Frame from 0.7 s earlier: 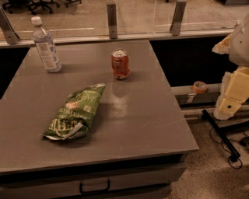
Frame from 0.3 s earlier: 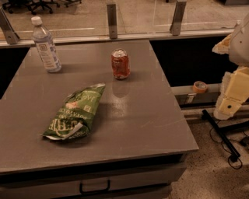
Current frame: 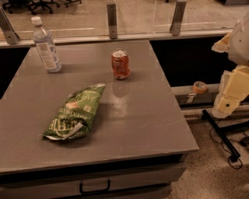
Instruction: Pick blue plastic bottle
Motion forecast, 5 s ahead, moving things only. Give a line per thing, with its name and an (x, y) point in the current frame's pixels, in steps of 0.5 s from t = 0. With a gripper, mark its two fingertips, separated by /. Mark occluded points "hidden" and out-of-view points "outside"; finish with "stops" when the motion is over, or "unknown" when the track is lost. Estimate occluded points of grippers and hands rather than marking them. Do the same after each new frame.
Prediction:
robot gripper: (217, 115)/(213, 48) (179, 94)/(181, 30) (137, 77)/(149, 19) (108, 65)/(128, 11) (107, 64)/(128, 10) (91, 67)/(115, 21) (72, 68)/(96, 31) (55, 68)/(78, 37) (42, 66)/(67, 40) (31, 59)/(56, 37) (27, 47)/(40, 37)

